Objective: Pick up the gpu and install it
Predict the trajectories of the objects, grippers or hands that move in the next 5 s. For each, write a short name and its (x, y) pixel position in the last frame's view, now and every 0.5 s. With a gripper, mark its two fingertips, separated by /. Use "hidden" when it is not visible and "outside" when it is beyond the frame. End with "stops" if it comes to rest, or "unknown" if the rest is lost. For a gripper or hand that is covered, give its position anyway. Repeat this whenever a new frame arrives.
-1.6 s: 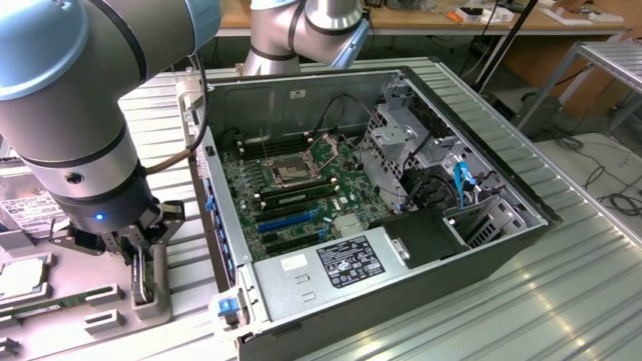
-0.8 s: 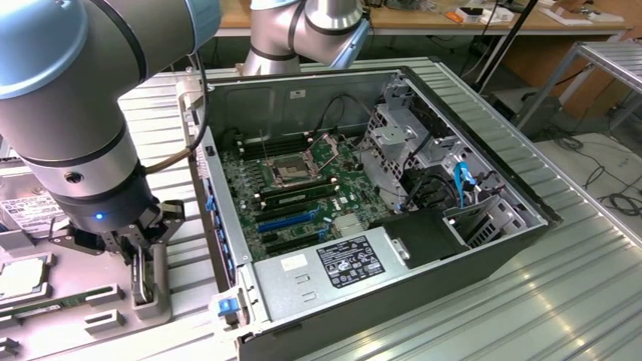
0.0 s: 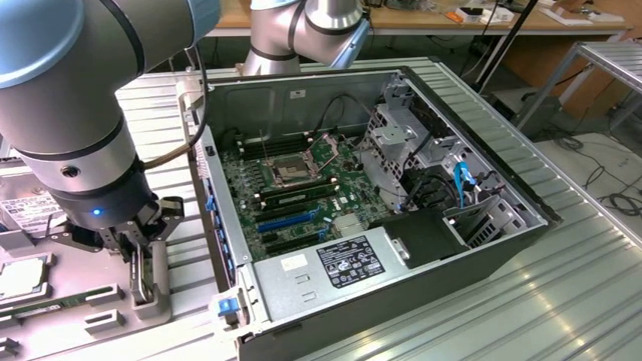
graphics card: (141, 255) (140, 253) (139, 251) (137, 249) (137, 247) (136, 245) (134, 243) (132, 240) (130, 237) (129, 233) (127, 229)
gripper: (147, 250)/(132, 253) (146, 248)/(131, 251) (145, 245)/(130, 248) (144, 243)/(129, 246) (143, 240)/(127, 243) (142, 238)/(126, 241) (140, 234)/(124, 237) (139, 231)/(123, 234) (137, 228)/(121, 231) (136, 226)/(120, 228) (134, 222)/(118, 224)

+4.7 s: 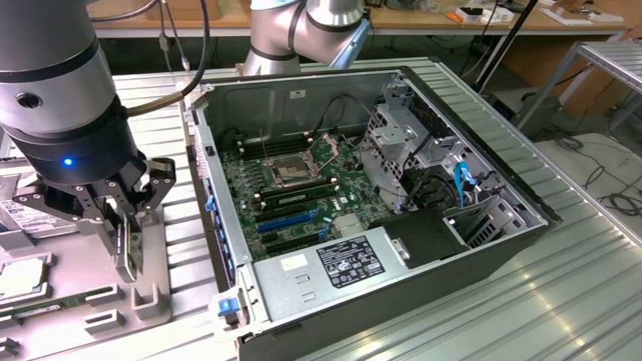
graphics card: (128, 232) (126, 227) (122, 220) (116, 208) (110, 197) (105, 185) (101, 175) (98, 167) (100, 163) (122, 159) (147, 154)
gripper: (135, 224)/(119, 227) (134, 220)/(117, 223) (131, 213)/(113, 216) (125, 201)/(106, 203) (119, 189)/(100, 192) (111, 170)/(90, 173) (103, 154)/(81, 156) (100, 146)/(77, 148) (105, 145)/(83, 147) (127, 142)/(106, 144) (154, 138)/(133, 140)

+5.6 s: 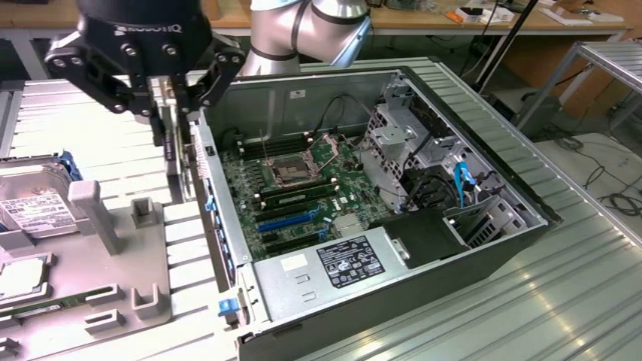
graphics card: (178, 148) (213, 143) (246, 137) (278, 131) (299, 127) (321, 122) (334, 119) stops
gripper: (191, 133)/(172, 135) (221, 129)/(203, 131) (257, 125)/(240, 126) (289, 120)/(274, 122) (315, 117)/(301, 118) (343, 114)/(329, 115) stops

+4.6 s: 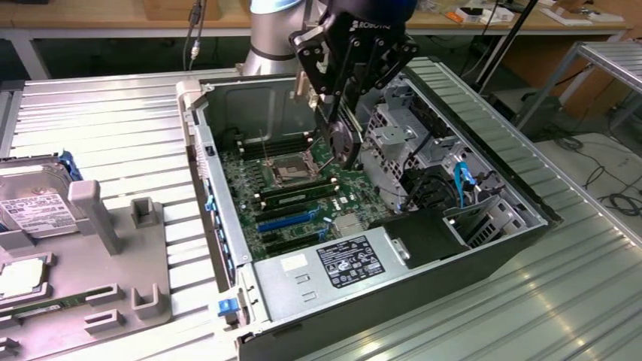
graphics card: (333, 118) (330, 117) (329, 116) (328, 115) (325, 115) (322, 115) (318, 114) (316, 115) (313, 116) stops

